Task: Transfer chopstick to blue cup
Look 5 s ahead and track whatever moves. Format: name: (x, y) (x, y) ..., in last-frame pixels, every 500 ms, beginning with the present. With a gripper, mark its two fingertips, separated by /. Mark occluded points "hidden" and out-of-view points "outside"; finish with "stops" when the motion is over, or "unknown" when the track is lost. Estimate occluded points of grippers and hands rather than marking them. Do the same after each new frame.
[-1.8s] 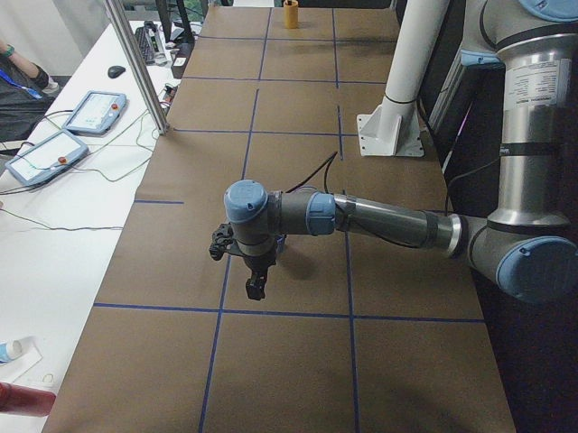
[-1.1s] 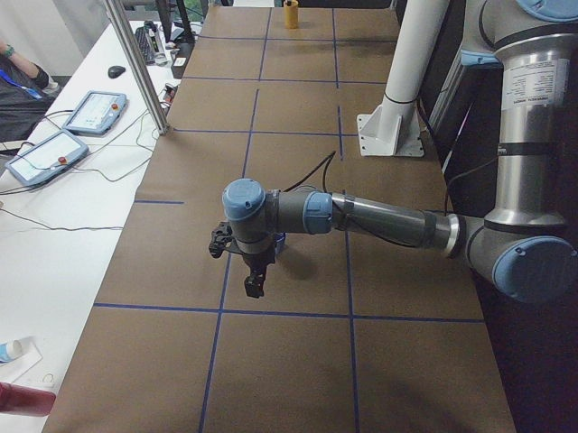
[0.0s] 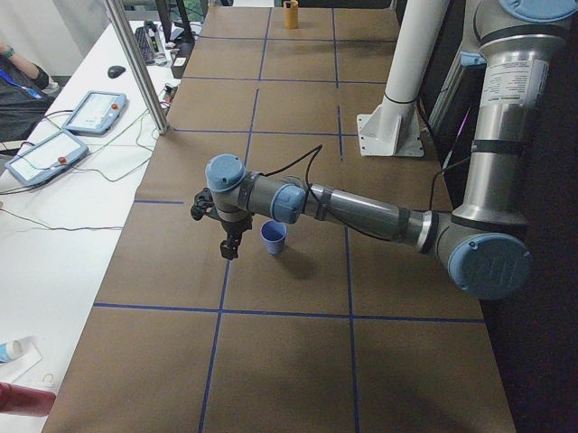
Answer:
blue cup: (274, 237) (274, 237) (274, 237) (274, 237) (274, 237) (273, 234) (268, 193) (269, 152) (278, 119) (283, 120) (285, 121)
robot's left gripper: (235, 257)/(248, 231) (255, 254)/(263, 230) (267, 257)/(273, 234) (272, 257)/(277, 236) (273, 253)/(276, 242) (273, 245)/(273, 244) (268, 217)/(269, 217) (271, 159)/(271, 158) (281, 121)/(281, 121) (286, 122)/(286, 122) (287, 129)/(287, 128)

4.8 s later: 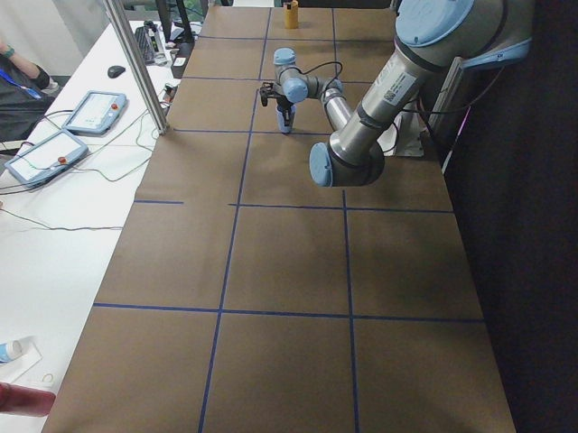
robot's left gripper: (287, 127)/(287, 126) (286, 129)/(286, 125) (280, 128)/(281, 112) (252, 172)/(261, 153) (227, 245)/(241, 221) (226, 258)/(241, 232) (230, 258)/(244, 232) stops
robot's right gripper: (289, 10)/(287, 4) (289, 10)/(286, 4) (289, 10)/(286, 4) (289, 8)/(287, 2) (291, 2)/outside outside outside outside outside outside outside

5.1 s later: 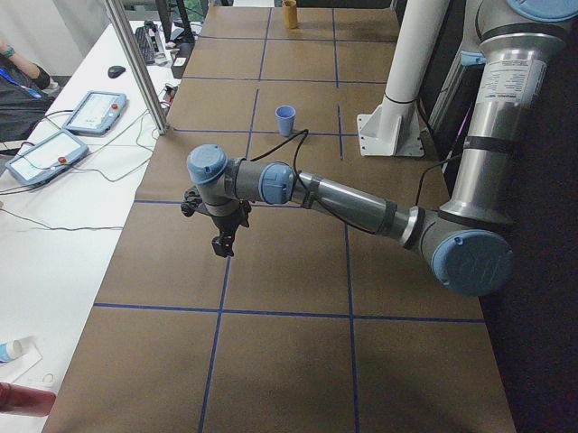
pink chopstick: hidden hidden hidden hidden hidden hidden (274, 54) (272, 71) (270, 89) (271, 97) (275, 102)
robot's left gripper: (231, 255)/(245, 228) (231, 254)/(245, 227) (232, 253)/(246, 226) (232, 249)/(245, 223) (234, 266)/(246, 237) (249, 295)/(259, 264) (250, 296)/(260, 264) (249, 294)/(259, 263) stops
robot's right gripper: outside outside outside outside outside (256, 20)/(257, 20) (256, 44)/(257, 43) (249, 65)/(250, 64) (250, 78)/(251, 77) (256, 85)/(257, 84) (260, 90)/(261, 88)

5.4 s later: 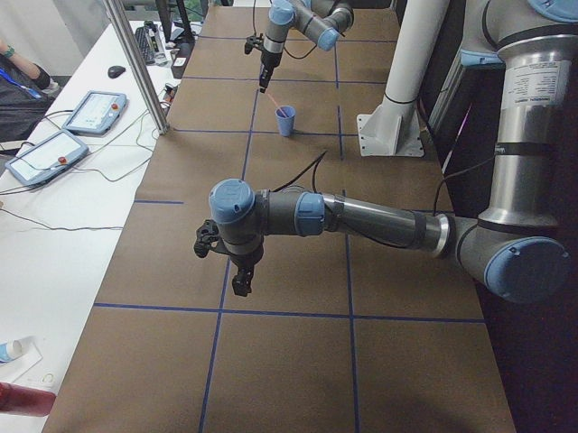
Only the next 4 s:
robot's left gripper: (248, 291)/(257, 259) (247, 291)/(257, 260) (249, 294)/(259, 262) (260, 308)/(267, 276) (263, 321)/(269, 288) (259, 320)/(267, 287) stops
robot's right gripper: (262, 93)/(265, 88) (263, 94)/(268, 83) (262, 85)/(267, 74) (256, 55)/(259, 46) (261, 32)/(259, 23) (290, 4)/outside (283, 1)/outside (291, 5)/outside (298, 9)/(296, 1)

